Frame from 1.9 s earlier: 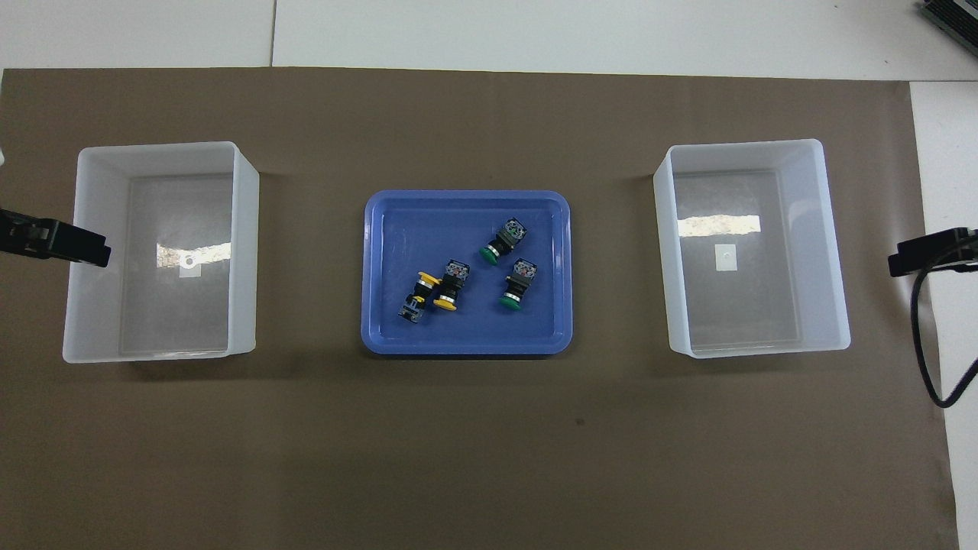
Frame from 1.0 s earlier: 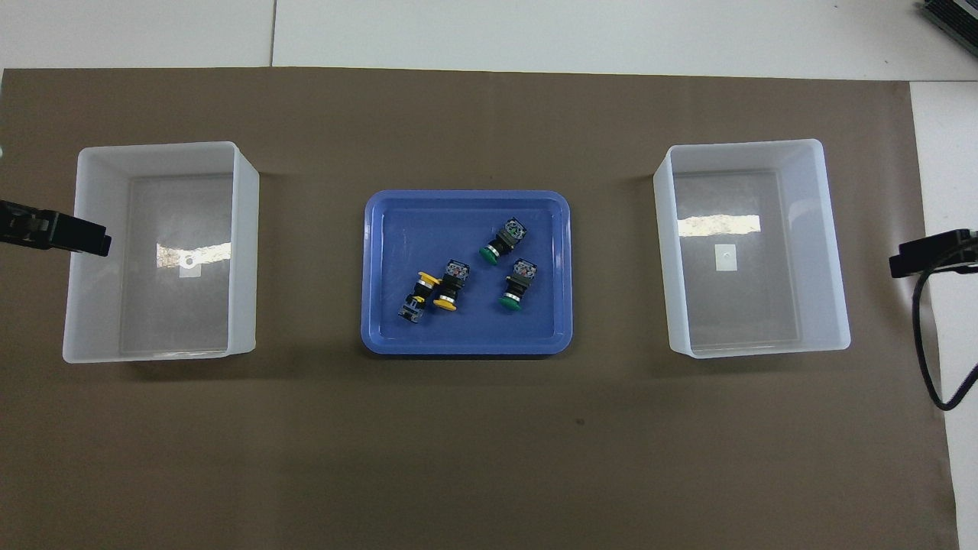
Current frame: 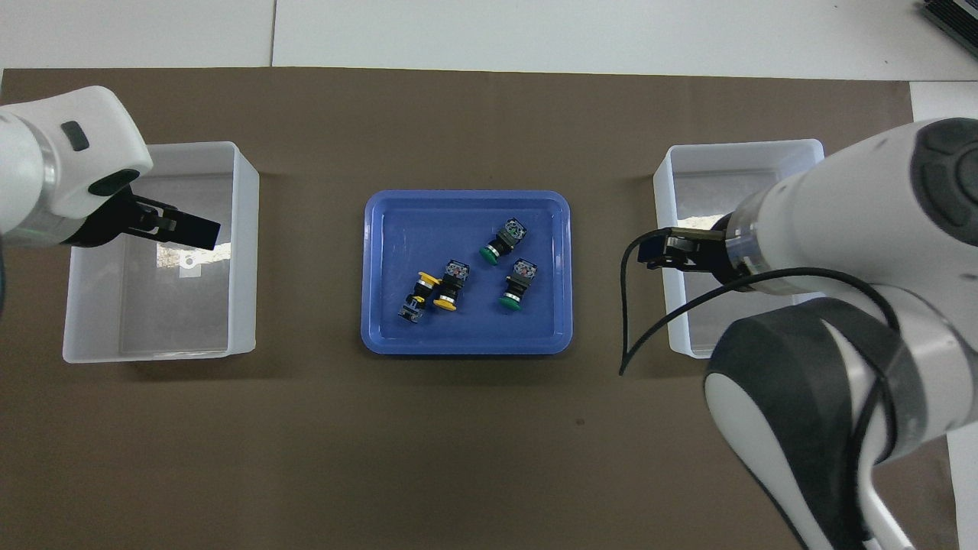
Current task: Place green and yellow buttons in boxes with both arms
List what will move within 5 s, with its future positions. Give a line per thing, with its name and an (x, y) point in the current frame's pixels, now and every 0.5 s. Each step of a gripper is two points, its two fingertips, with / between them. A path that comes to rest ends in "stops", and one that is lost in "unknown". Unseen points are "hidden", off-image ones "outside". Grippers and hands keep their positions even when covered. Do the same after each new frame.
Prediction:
yellow button: (419, 296) (419, 296) (419, 296) (419, 296) (419, 296) (419, 296) hidden hidden hidden (290, 209) (201, 207)
green button: (518, 284) (518, 284) (518, 284) (518, 284) (518, 284) (541, 260) (635, 220) (752, 210) (748, 221) (741, 226) hidden
robot's left gripper: (204, 232)/(123, 211) (304, 251)/(233, 231) (378, 283)/(318, 260) (392, 300)/(337, 277) (408, 307)/(358, 284) (415, 309)/(365, 285) (426, 312)/(378, 287) (431, 315)/(395, 295) (419, 298)/(402, 290) (317, 231)/(295, 225) (205, 218)/(182, 217)
robot's right gripper: (728, 272)/(654, 260) (575, 282)/(516, 266) (557, 293)/(505, 280) (548, 296)/(498, 284) (533, 290)/(511, 284) (534, 274)/(512, 267) (650, 228)/(629, 223) (769, 221)/(749, 220) (754, 230)/(736, 230) (773, 221)/(724, 220) (739, 195)/(681, 183)

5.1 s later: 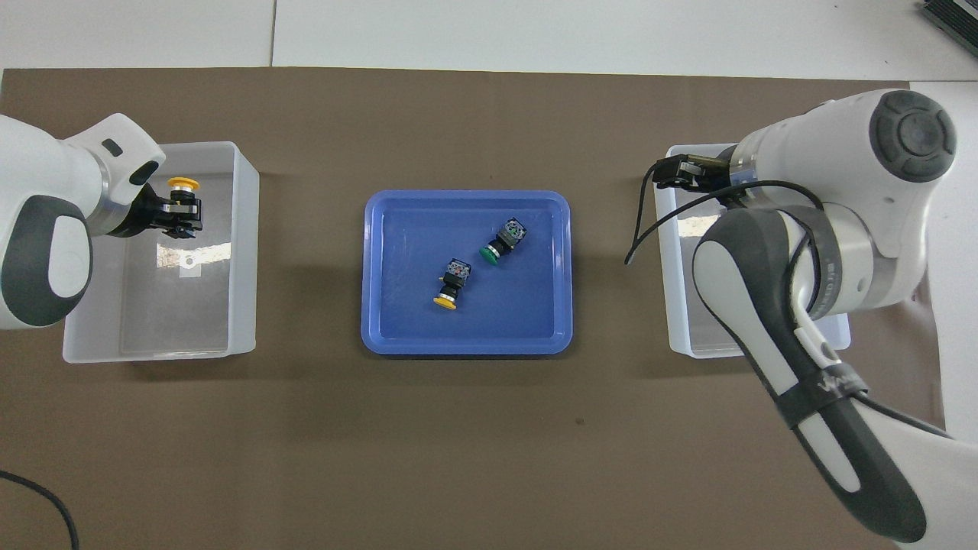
yellow button: (182, 206) (175, 227) (183, 230) (183, 231) (183, 231) hidden (183, 231) (183, 231) (183, 231) hidden (183, 231)
yellow button: (451, 284) (451, 284) (451, 284) (451, 284) (451, 284) (451, 284) (451, 284) hidden hidden (355, 223) (249, 194)
green button: (503, 241) (503, 241) (503, 241) (504, 238) (507, 231) (663, 203) (761, 257) (741, 269) (724, 279) (712, 290) (719, 297)
robot's left gripper: (193, 220)/(171, 221) (183, 238)/(163, 240) (196, 237)/(164, 239) (195, 212)/(133, 213) (270, 217)/(206, 206) (394, 245)/(332, 230) (462, 271)/(406, 258) (468, 280)/(417, 267) (458, 276)/(433, 270) (373, 215)/(341, 212) (259, 185)/(227, 188)
robot's right gripper: (717, 196)/(659, 181) (585, 224)/(533, 202) (536, 241)/(489, 219) (518, 246)/(492, 235) (519, 239)/(499, 230) (681, 199)/(654, 195) (770, 252)/(747, 258) (748, 276)/(726, 281) (734, 271)/(713, 275) (786, 230)/(728, 237) (926, 208)/(848, 216)

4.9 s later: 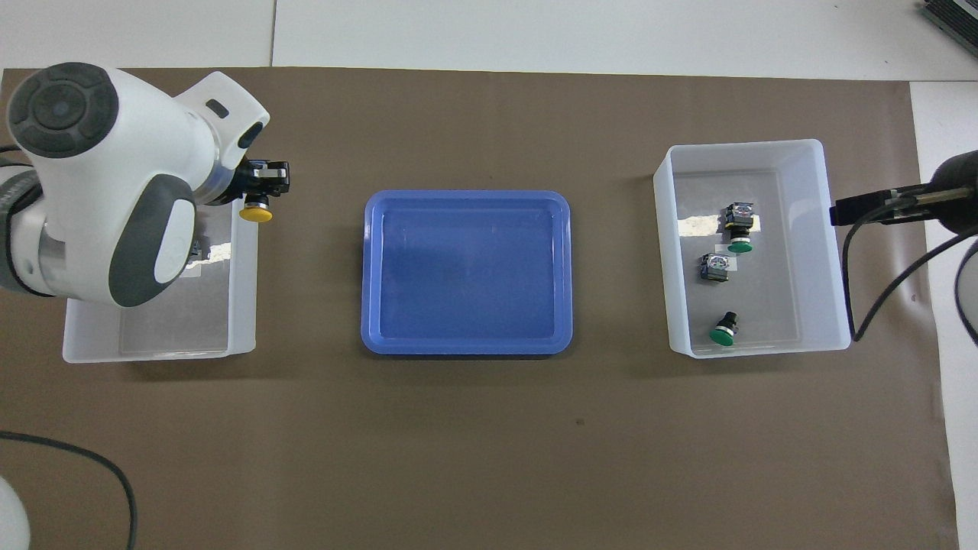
yellow button: (258, 192) (189, 209) (196, 254) (206, 255) stops
robot's left gripper: (275, 187)/(243, 189) (196, 202)/(165, 206) (208, 247)/(180, 250) (216, 243)/(176, 248) (212, 232)/(152, 237) (176, 221)/(99, 223) (133, 249)/(45, 253) (119, 233)/(34, 241) (114, 218)/(30, 221) (104, 223)/(18, 217) (100, 230)/(13, 222)
robot's right gripper: (912, 207)/(837, 215) outside/(927, 246) (975, 260)/(891, 257) (970, 257)/(885, 256) (963, 258)/(879, 257) (969, 266)/(884, 265) stops

